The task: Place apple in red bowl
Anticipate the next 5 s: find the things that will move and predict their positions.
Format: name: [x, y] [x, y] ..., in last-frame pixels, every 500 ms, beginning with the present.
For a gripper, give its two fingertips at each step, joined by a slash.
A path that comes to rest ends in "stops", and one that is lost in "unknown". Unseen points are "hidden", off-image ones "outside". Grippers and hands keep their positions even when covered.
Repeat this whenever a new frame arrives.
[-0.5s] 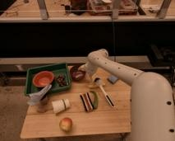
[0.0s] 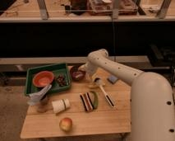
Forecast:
robot's right gripper: [90, 80]/[78, 69] [90, 80]/[78, 69] [90, 80]/[78, 69] [90, 80]/[78, 69] [91, 83]/[77, 74] [95, 94]/[78, 86] [98, 103]/[78, 99] [97, 104]/[77, 101] [83, 109]/[61, 109] [74, 114]/[52, 117] [79, 118]/[57, 120]

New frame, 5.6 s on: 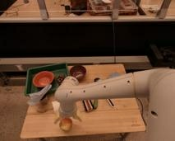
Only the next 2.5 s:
red-yellow apple: [66, 124] [66, 125] [67, 124] [67, 116] [61, 98] [49, 80]
robot's right gripper: [77, 120]/[55, 122] [72, 122]/[58, 123] [72, 121]/[58, 123] [74, 115]/[59, 115] [70, 97]/[55, 96] [54, 80]/[40, 78]

